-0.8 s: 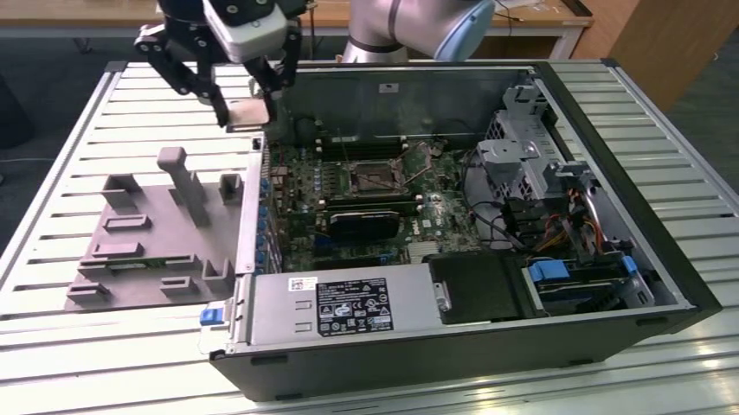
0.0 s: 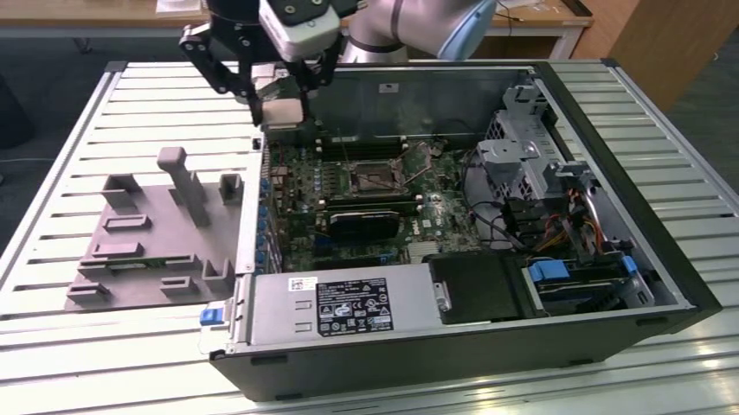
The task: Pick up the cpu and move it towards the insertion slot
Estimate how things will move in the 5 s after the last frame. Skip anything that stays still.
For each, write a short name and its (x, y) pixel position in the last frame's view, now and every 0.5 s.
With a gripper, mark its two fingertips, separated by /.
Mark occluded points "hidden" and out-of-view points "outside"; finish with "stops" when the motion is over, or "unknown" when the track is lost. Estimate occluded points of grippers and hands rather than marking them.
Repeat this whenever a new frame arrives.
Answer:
square silver CPU: (282, 112) (303, 112) (324, 111) (346, 111) (365, 111) (380, 110) (394, 110) (398, 106) (398, 101) (397, 95) (397, 89)
gripper: (310, 122)/(269, 125) (331, 121)/(290, 125) (353, 121)/(312, 124) (373, 121)/(333, 123) (392, 121)/(353, 123) (408, 121)/(369, 123) (418, 120)/(380, 122) (419, 116)/(382, 118) (419, 110)/(382, 112) (417, 103)/(382, 105) (417, 98)/(382, 100)

